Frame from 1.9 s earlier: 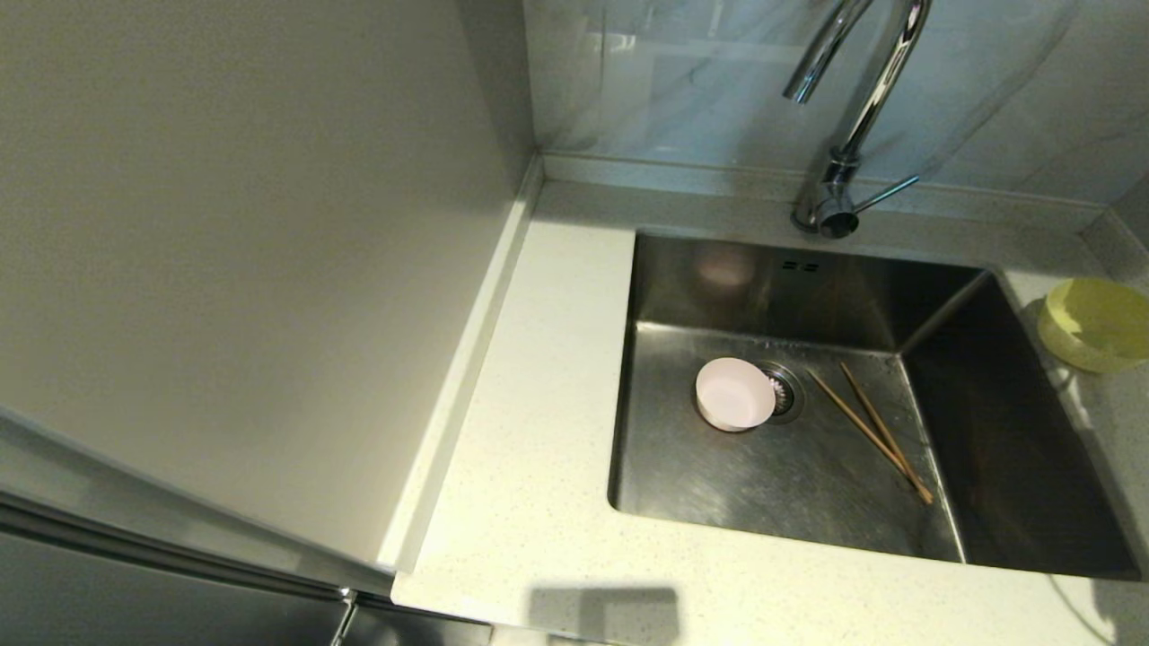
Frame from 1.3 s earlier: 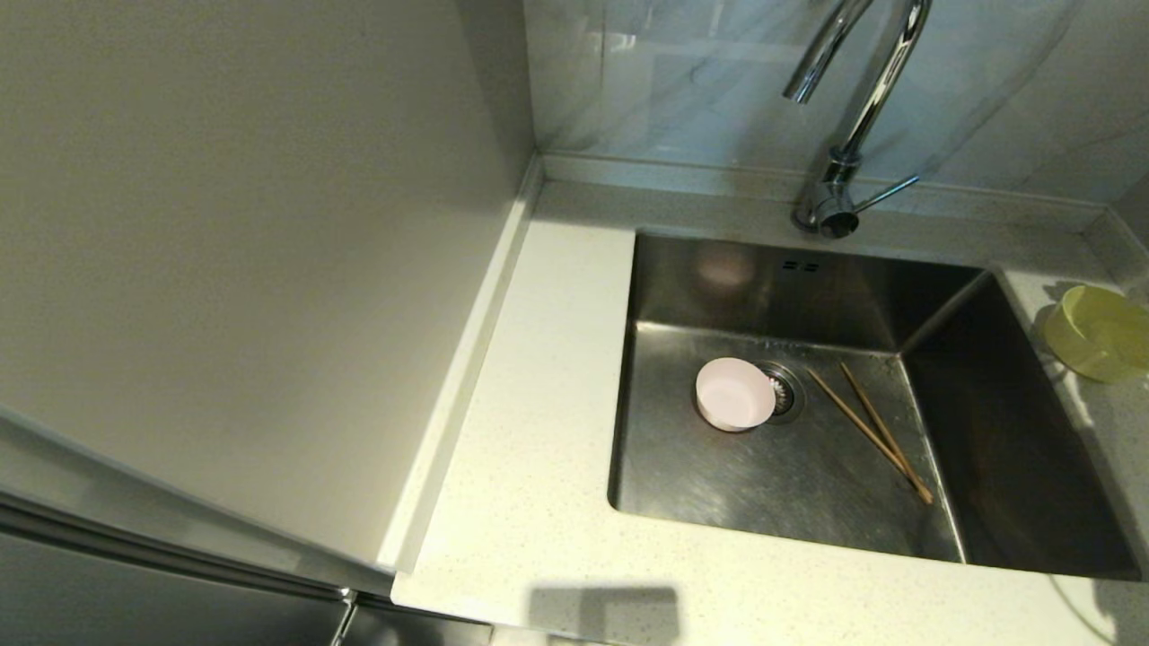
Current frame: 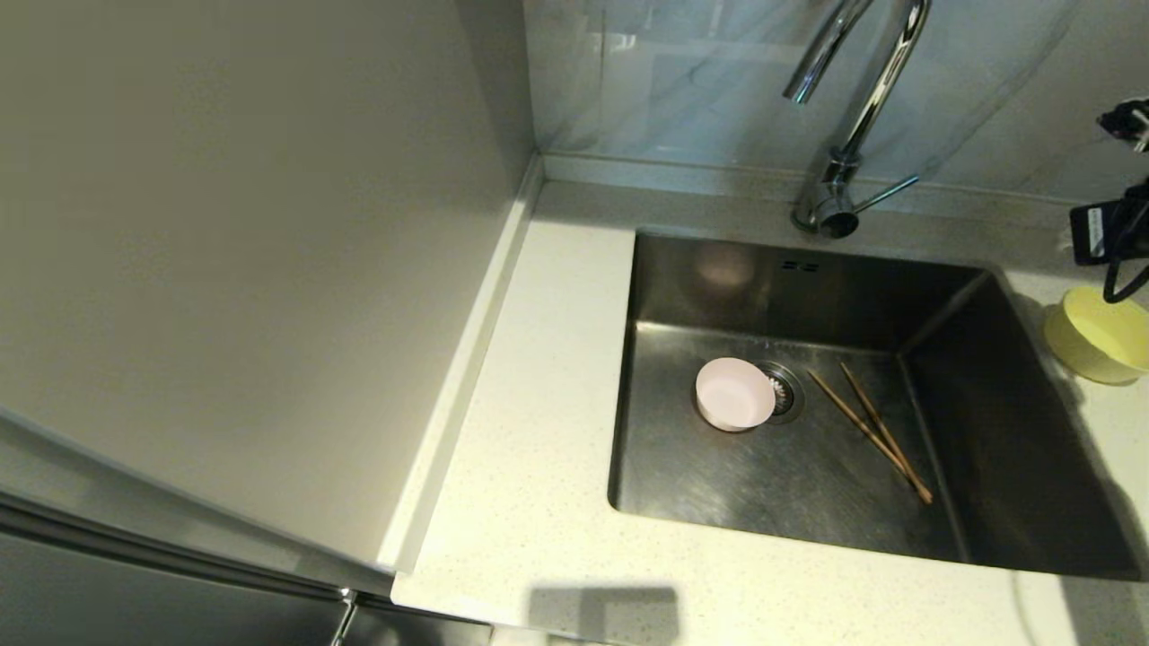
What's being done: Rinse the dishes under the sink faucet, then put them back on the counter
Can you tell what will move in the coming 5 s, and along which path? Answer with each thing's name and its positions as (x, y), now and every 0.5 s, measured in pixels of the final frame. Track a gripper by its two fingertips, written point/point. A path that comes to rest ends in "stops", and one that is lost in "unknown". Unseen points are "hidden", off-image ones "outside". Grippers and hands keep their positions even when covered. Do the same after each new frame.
robot's right gripper: (1073, 241)/(1075, 241) (990, 299)/(992, 299) (908, 347)/(910, 346) (863, 364)/(865, 363) (818, 373)/(861, 368) (774, 395)/(833, 391) (762, 380)/(824, 376) (748, 384)/(809, 381) (744, 387)/(801, 383) (767, 387)/(775, 386) (779, 382)/(780, 382)

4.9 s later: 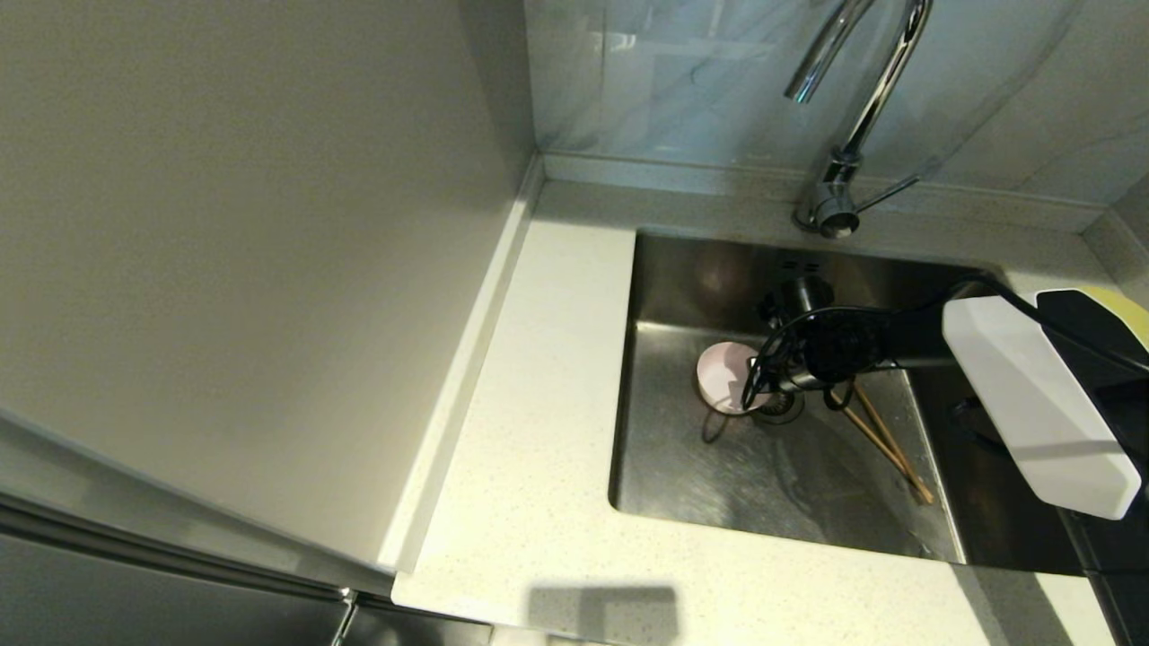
pink bowl: (734, 379) (765, 367) (802, 356) (871, 334) (970, 268) (1064, 145) (1117, 59) (1136, 46) (1140, 58) (1143, 69) (1146, 108)
robot's right gripper: (773, 384)/(774, 384) (803, 368)/(805, 368) (839, 353)/(840, 353) (915, 334)/(917, 334) (1036, 271)/(1039, 271) (1143, 134)/(1146, 133) outside outside outside outside outside

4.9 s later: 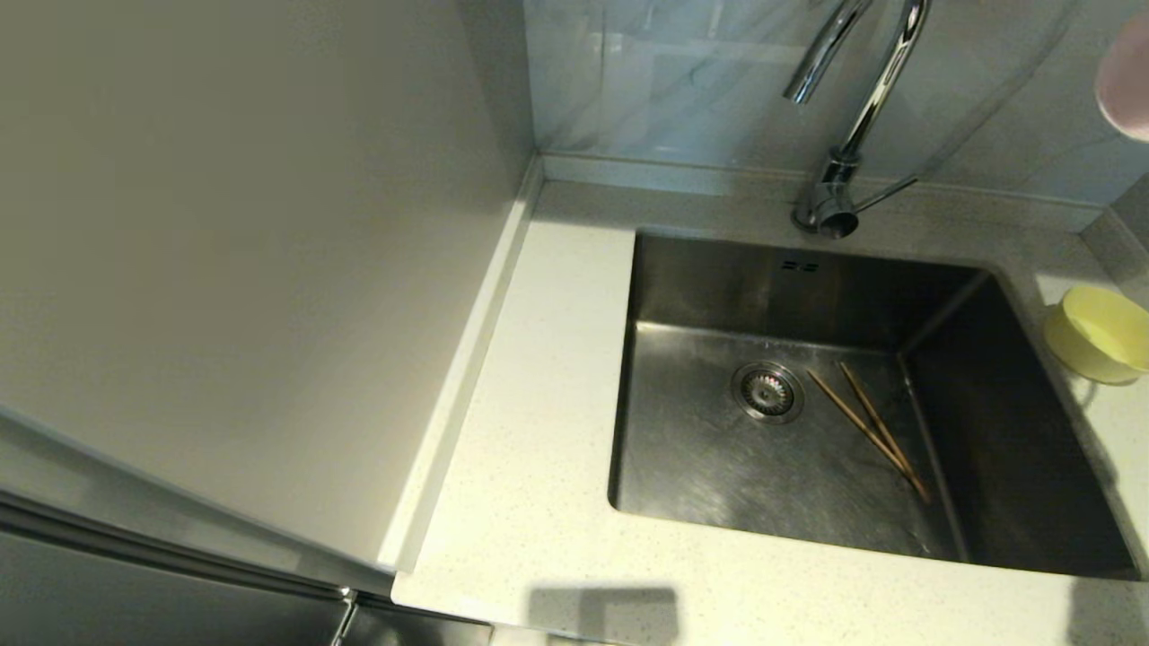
pink bowl: (1145, 77) (1146, 194) (1147, 301) (1147, 351) (1147, 401) (1147, 444) (1147, 452) (1147, 463) hidden hidden hidden

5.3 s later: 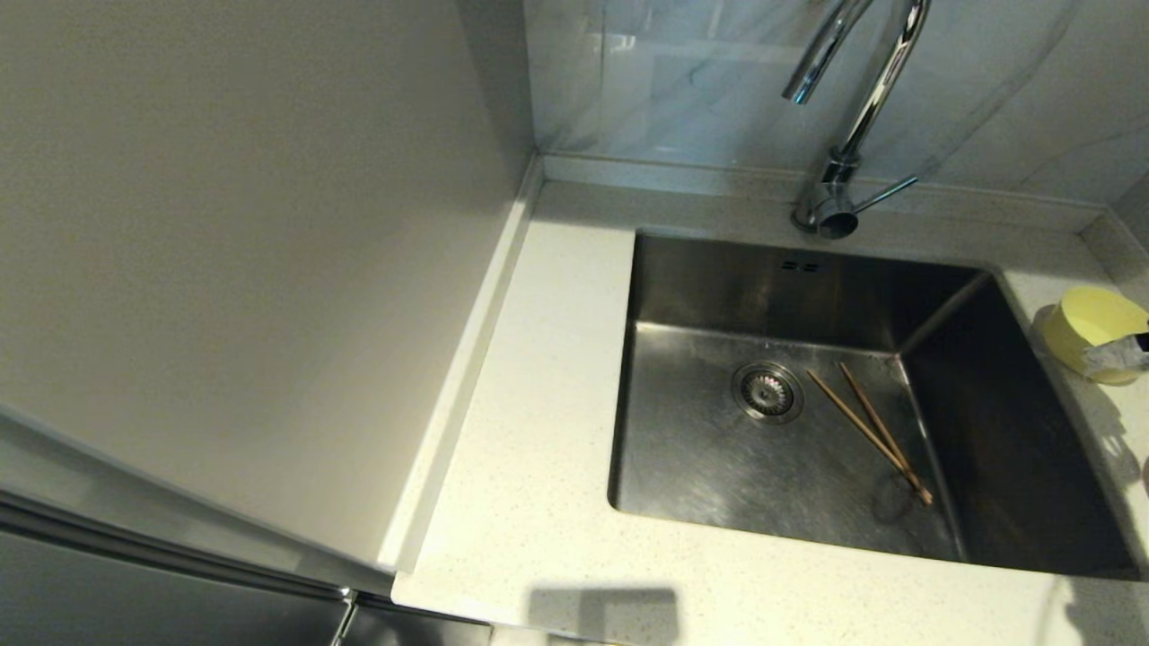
robot's right gripper: (1094, 364)/outside (1018, 340)/(1073, 323) (985, 361)/(987, 361) (932, 385)/(950, 378) (883, 410)/(928, 391) (858, 417)/(908, 394) (841, 428)/(892, 404) (834, 425)/(884, 401) (854, 429)/(892, 409) (874, 422)/(877, 420) (876, 407)/(878, 407)

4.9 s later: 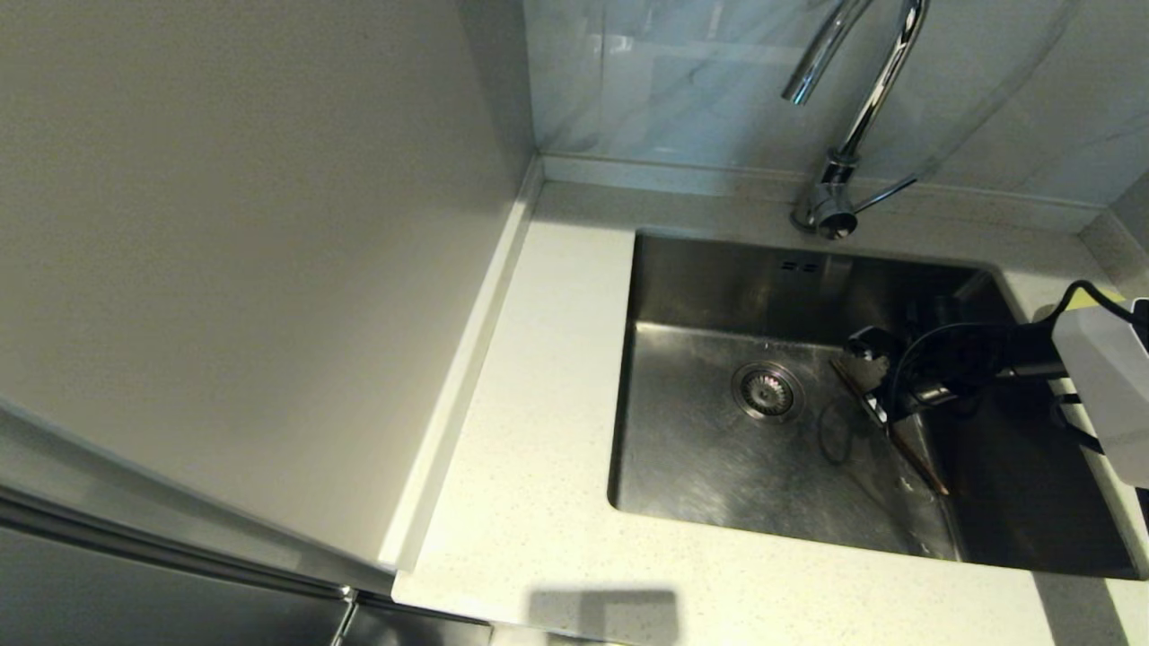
wooden chopstick: (892, 429) (901, 415) (805, 412) (777, 411) stops
robot's right gripper: (875, 411)/(878, 409) (882, 393)/(884, 392) (887, 383)/(888, 383) (891, 379)/(892, 379) (895, 382)/(897, 381) (854, 398)/(855, 397) (803, 394)/(805, 394) (772, 392)/(773, 392) (766, 401)/(767, 400) (767, 400)/(768, 399) (784, 400)/(785, 399)

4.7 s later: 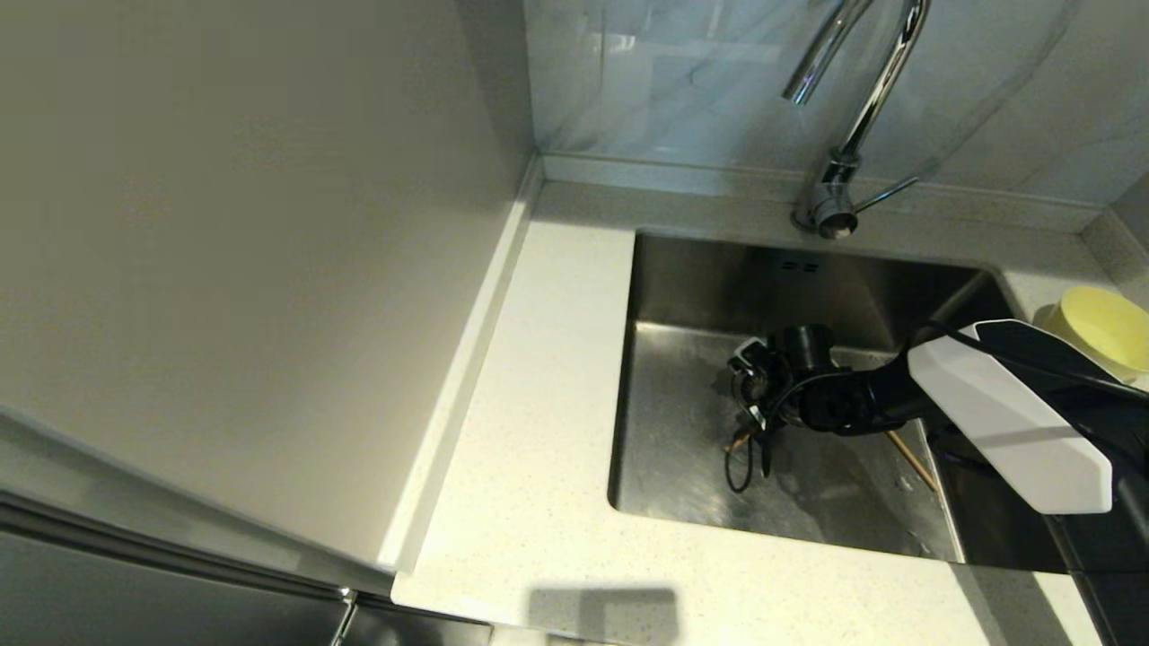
robot's right gripper: (770, 403)/(772, 402) (800, 392)/(802, 391) (830, 387)/(831, 387) (841, 368)/(842, 368) (860, 377)/(862, 376) (898, 365)/(900, 364) (930, 351)/(932, 350) (866, 361)/(867, 360) (854, 372)/(855, 372) (851, 390)/(853, 390) (821, 384)/(823, 384)

